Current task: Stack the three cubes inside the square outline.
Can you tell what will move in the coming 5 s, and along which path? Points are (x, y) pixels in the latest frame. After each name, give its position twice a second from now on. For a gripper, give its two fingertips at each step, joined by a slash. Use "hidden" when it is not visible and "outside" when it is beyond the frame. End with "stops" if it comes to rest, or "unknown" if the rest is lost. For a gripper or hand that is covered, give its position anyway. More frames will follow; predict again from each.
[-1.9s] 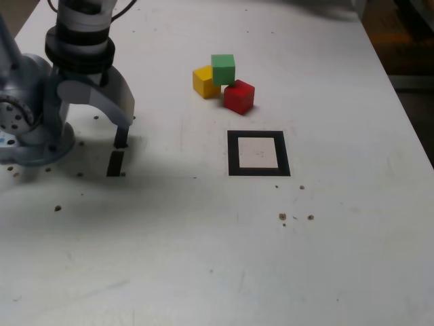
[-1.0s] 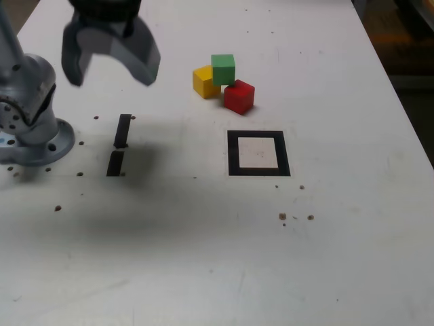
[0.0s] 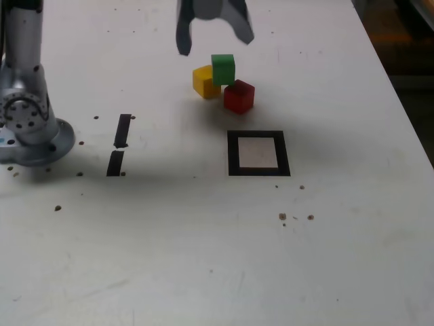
green cube: (223, 70) (223, 70) (221, 69) (270, 62) (297, 86) (299, 97) (298, 103) (297, 106) stops
gripper: (244, 59)/(190, 48) (236, 73)/(201, 66) (227, 73)/(209, 71) (283, 55)/(270, 55) (301, 90)/(289, 88) (302, 100)/(288, 97) (326, 109)/(285, 99) (314, 96)/(265, 81) (281, 63)/(227, 64) (260, 58)/(225, 78) (247, 78)/(219, 98)

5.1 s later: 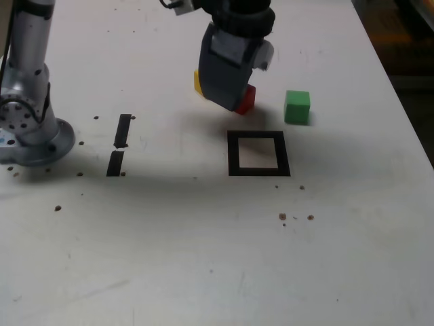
red cube: (240, 97) (240, 97) (241, 96) (231, 50) (268, 109) (262, 128) (264, 136) (258, 139) stops
gripper: (248, 83)/(222, 103) (243, 92)/(227, 105) (240, 98)/(234, 104) (230, 52)/(222, 55) (267, 115)/(255, 114) (262, 136)/(252, 135) (266, 139)/(255, 139) (258, 142)/(247, 142) (267, 143)/(249, 143) (295, 142)/(244, 141) (263, 72)/(204, 69)

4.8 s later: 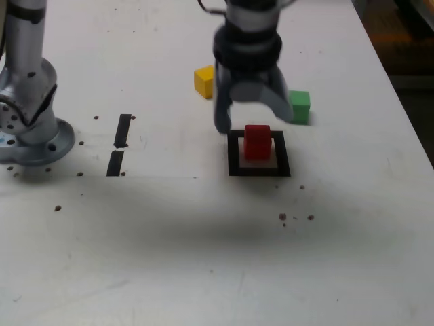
yellow cube: (208, 82) (208, 82) (208, 82) (210, 82) (226, 98) (243, 113) (259, 129) (259, 127) stops
gripper: (285, 122)/(228, 120) (228, 41)/(180, 47) (220, 73)/(184, 79) (216, 88)/(197, 91) (207, 89)/(201, 90) (218, 54)/(210, 54) (257, 131)/(248, 129) (252, 133)/(243, 132) (257, 132)/(248, 131) stops

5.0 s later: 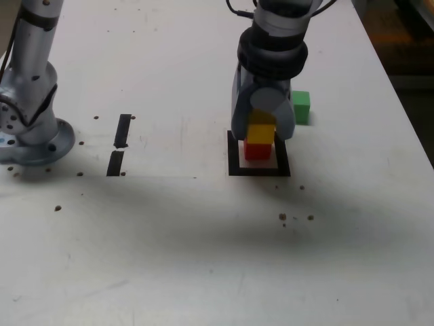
green cube: (297, 107) (297, 107) (297, 107) (297, 107) (297, 107) (297, 107) (294, 105) (278, 60) (261, 67) (248, 88) (257, 95)
gripper: (258, 132)/(249, 131) (280, 135)/(246, 130) (301, 136)/(242, 127) (313, 83)/(249, 75) (321, 95)/(272, 85) (310, 119)/(279, 113) (295, 115)/(282, 113) (278, 65)/(266, 63) (256, 83)/(243, 80) (250, 101)/(235, 97) (256, 104)/(241, 102)

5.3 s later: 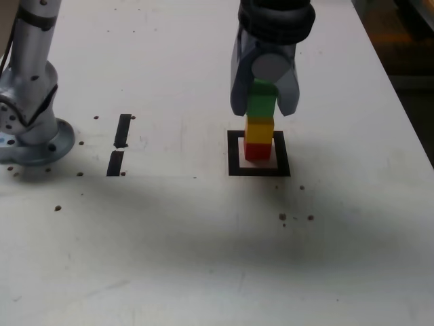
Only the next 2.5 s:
gripper: (263, 109)/(249, 106) (268, 116)/(249, 113) (308, 118)/(243, 108) (254, 65)/(183, 58) (181, 93)/(118, 80) (152, 110)/(89, 100)

